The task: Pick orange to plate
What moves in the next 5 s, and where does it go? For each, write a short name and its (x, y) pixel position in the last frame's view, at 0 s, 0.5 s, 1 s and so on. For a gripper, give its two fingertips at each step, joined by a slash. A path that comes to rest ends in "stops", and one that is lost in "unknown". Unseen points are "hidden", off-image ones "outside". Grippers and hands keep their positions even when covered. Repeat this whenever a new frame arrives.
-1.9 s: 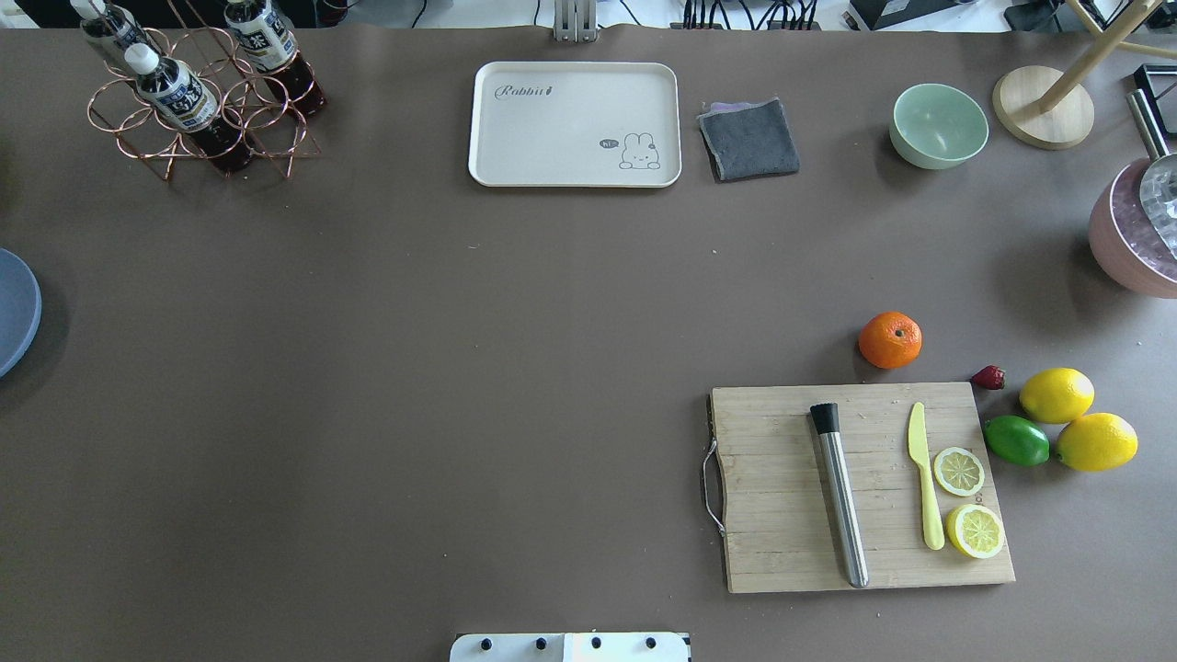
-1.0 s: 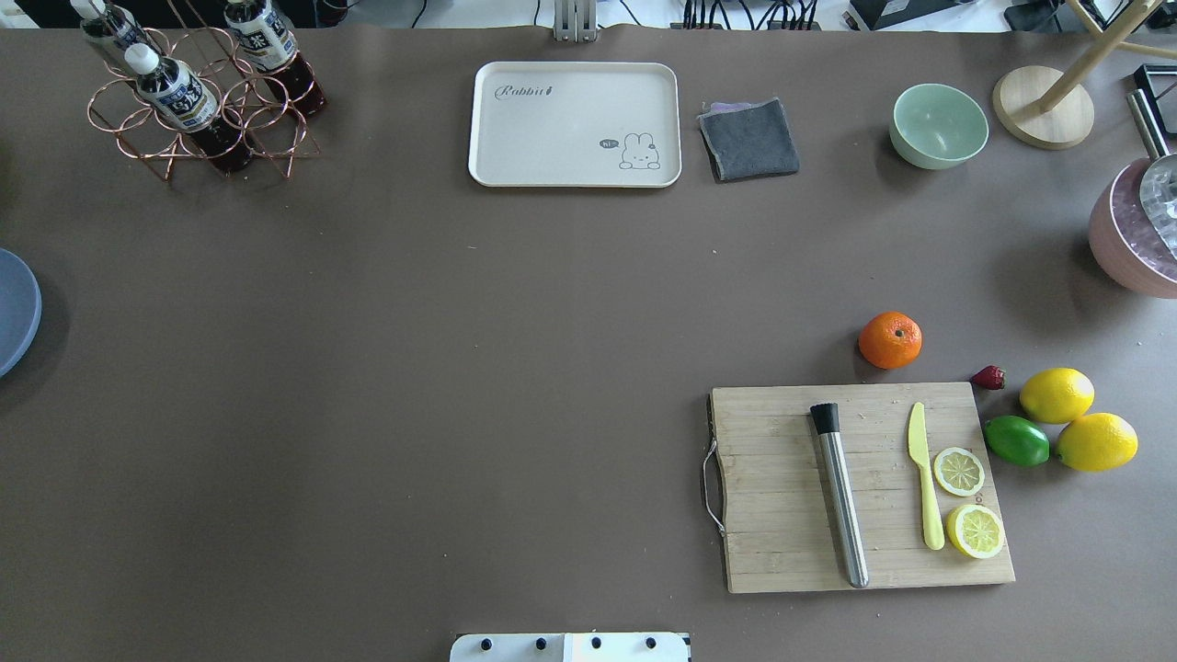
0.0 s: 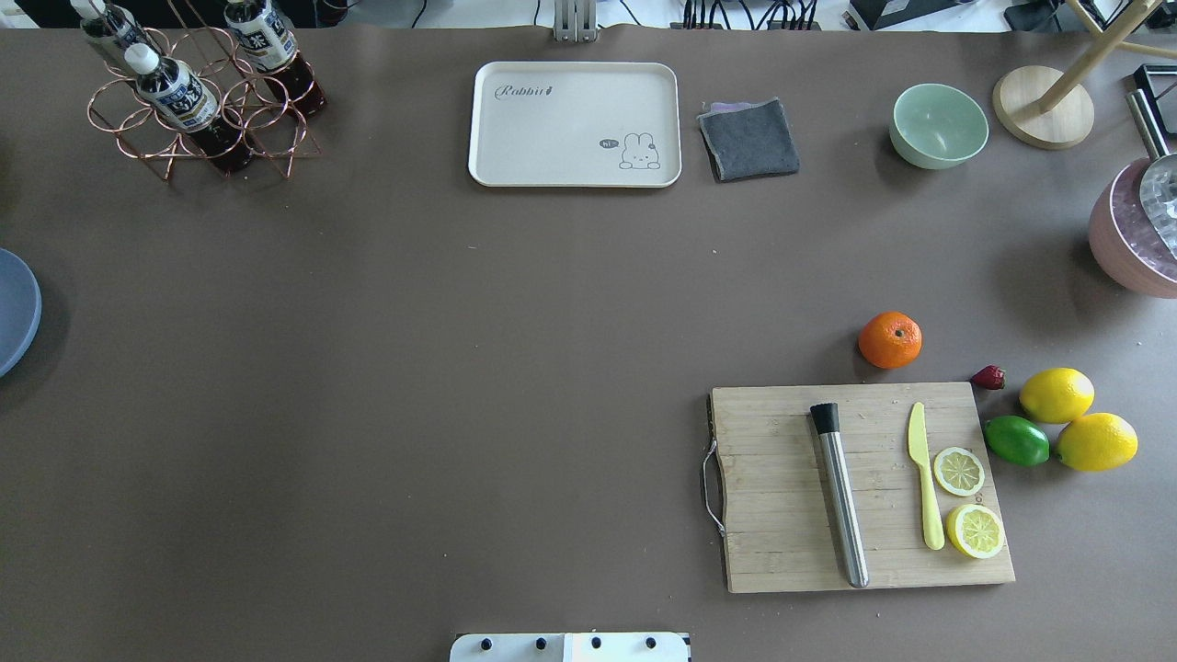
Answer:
robot's right gripper: outside outside outside outside outside (1161, 266)/outside (1151, 273)/outside (1148, 275)/outside (1135, 274)/outside (1125, 269)/outside (1043, 235)/(1102, 225)

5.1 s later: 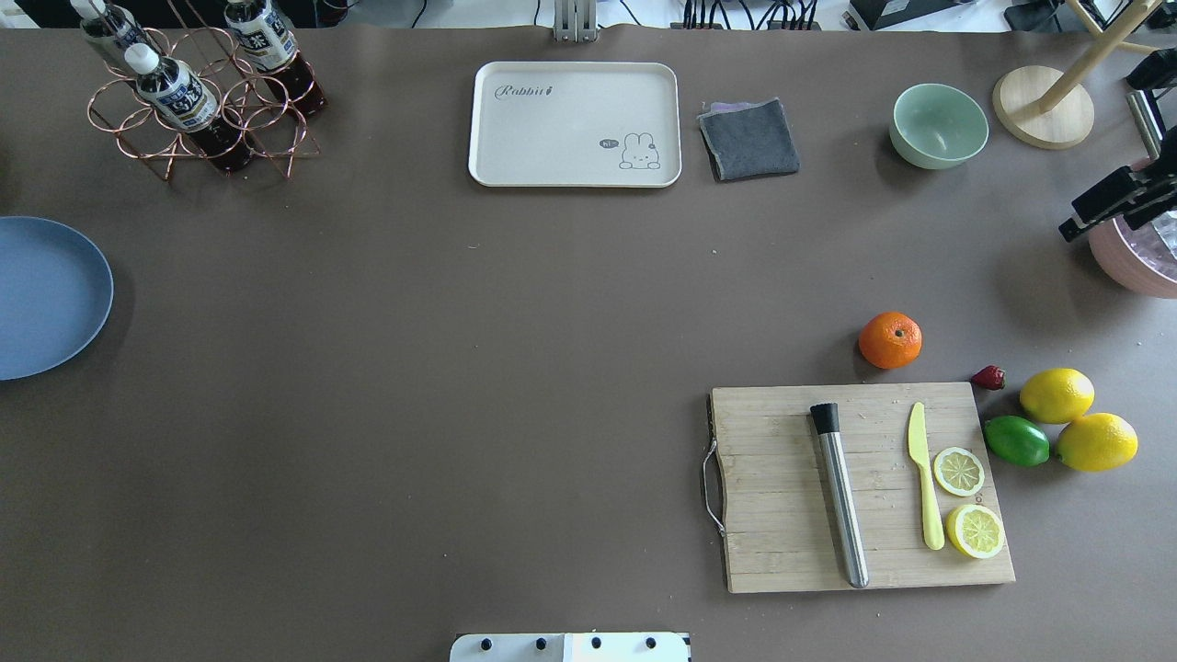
blue plate: (17, 298) (195, 291) (373, 285) (487, 301) (541, 340) (572, 364) (577, 374) stops
orange: (890, 340) (890, 340) (890, 340) (890, 340) (890, 340) (890, 340) (890, 340) (888, 336) (870, 296) (711, 291) (609, 337)
robot's left gripper: outside (133, 271)/(136, 270) (306, 291)/(309, 290) (412, 325)/(415, 324) (465, 369)/(467, 368) (488, 385)/(490, 384) (491, 390)/(498, 388) (462, 388)/(518, 369) (424, 353)/(482, 329) (295, 322)/(355, 300) (262, 327)/(322, 311)
robot's right gripper: (1014, 233)/(1074, 224) (890, 265)/(954, 254) (865, 288)/(927, 275) (867, 310)/(928, 296) (864, 331)/(925, 316) (862, 342)/(921, 327) (853, 341)/(911, 326) (854, 340)/(899, 329) (820, 285)/(868, 277) (664, 281)/(719, 279) (574, 330)/(628, 329)

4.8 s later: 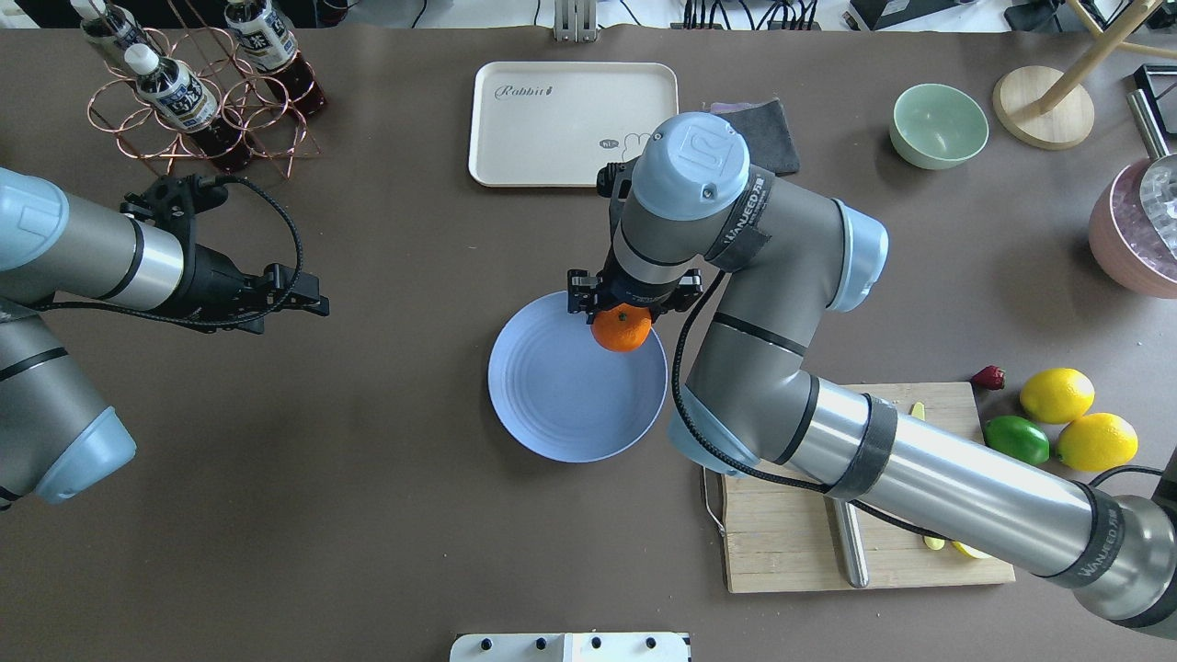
orange: (622, 324) (591, 357) (587, 369) stops
robot's left gripper: (265, 326)/(325, 310) (260, 328)/(320, 311) (260, 327)/(320, 310) (259, 326)/(320, 309) (166, 289)/(233, 278) outside/(28, 242) outside outside stops
robot's right gripper: (592, 314)/(646, 313) (561, 350)/(614, 350) (559, 363)/(610, 362) (544, 346)/(612, 347) (714, 266)/(787, 265) (987, 225)/(1053, 212) (1123, 247)/outside outside outside stops

